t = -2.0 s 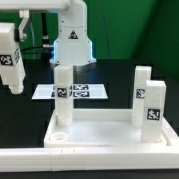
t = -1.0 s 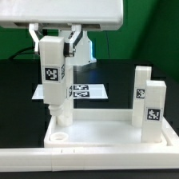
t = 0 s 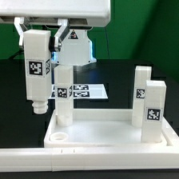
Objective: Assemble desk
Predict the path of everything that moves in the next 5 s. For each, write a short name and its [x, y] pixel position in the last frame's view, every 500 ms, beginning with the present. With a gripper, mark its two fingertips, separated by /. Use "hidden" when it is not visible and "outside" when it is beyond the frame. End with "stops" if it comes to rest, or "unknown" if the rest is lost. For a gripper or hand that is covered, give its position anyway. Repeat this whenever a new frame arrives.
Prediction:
white desk leg with tags: [38, 70] [37, 71] [16, 73] [45, 90] [62, 101] [60, 103] [56, 106] [59, 110] stops
white desk top with three attached legs: [107, 128] [107, 128] [107, 128] [107, 128] [107, 128] [105, 128] [103, 127] stops
gripper: [30, 50]/[49, 51] [32, 51]/[51, 52] [8, 53]/[27, 54] [48, 71]/[67, 72] [56, 83]/[74, 83] [51, 83]/[69, 84] [48, 89]/[65, 90] [52, 94]/[70, 95] [45, 93]/[77, 96] [41, 93]/[81, 96] [37, 81]/[78, 82]

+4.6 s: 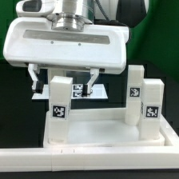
white desk leg with tags: [60, 110] [60, 110] [60, 110] [60, 110] [60, 110] [59, 110] [62, 110] [64, 110] [63, 111] [61, 111] [61, 111]
white desk top with three attached legs: [103, 127] [103, 127] [103, 127] [103, 127] [106, 126] [106, 127] [108, 128] stops
gripper: [41, 93]/[81, 96] [34, 81]/[75, 82] [46, 92]/[86, 90] [45, 99]/[78, 98] [50, 99]/[67, 99] [49, 98]/[60, 101] [53, 97]/[55, 101] [48, 96]/[66, 102] [42, 98]/[73, 100] [43, 98]/[76, 98] [50, 98]/[65, 100]

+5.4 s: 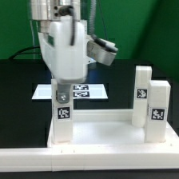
gripper: [58, 96]/[63, 101] [60, 96]/[58, 101] [53, 96]/[75, 103] [45, 97]/[78, 102] [42, 97]/[75, 98] [51, 96]/[67, 98] [56, 96]/[58, 101] [56, 95]/[55, 103] [47, 96]/[74, 102] [36, 97]/[75, 98] [43, 95]/[74, 95]

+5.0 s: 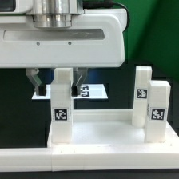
gripper: [43, 95]/[74, 95] [49, 95]/[65, 98] [53, 93]/[58, 99] [55, 92]/[52, 98] [57, 92]/[51, 98] [57, 90]/[52, 102] [50, 91]/[66, 103] [48, 94]/[82, 101] [56, 96]/[72, 100] [59, 95]/[67, 101] [64, 96]/[60, 102]

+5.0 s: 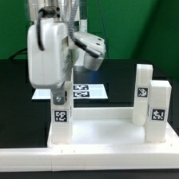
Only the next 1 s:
gripper: [64, 96]/[60, 102] [65, 96]/[59, 102] [68, 94]/[57, 104]

